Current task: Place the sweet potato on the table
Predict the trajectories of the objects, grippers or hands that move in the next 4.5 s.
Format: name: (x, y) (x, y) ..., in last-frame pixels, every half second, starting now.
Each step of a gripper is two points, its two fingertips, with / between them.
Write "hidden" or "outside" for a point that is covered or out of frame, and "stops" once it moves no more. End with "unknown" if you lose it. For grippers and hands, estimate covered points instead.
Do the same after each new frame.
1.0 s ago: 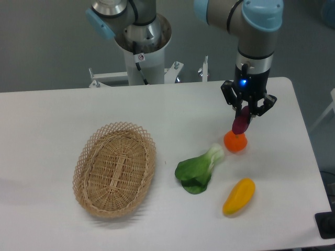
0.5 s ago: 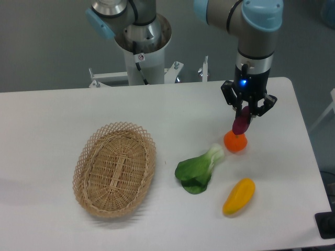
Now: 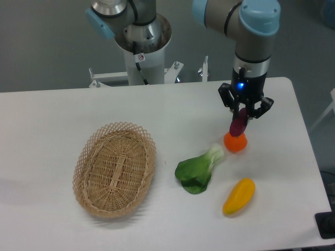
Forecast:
purple sweet potato: (239, 122) (227, 147) (214, 173) (200, 194) (181, 203) (177, 204) stops
gripper: (245, 123)/(236, 120) (242, 136)/(232, 134) (229, 172)/(220, 170) (204, 198)/(195, 196) (186, 204)/(177, 202) (181, 206)/(173, 204) (193, 209)/(165, 202) (228, 208)/(193, 206) (288, 148)/(250, 143) (308, 118)/(271, 107)

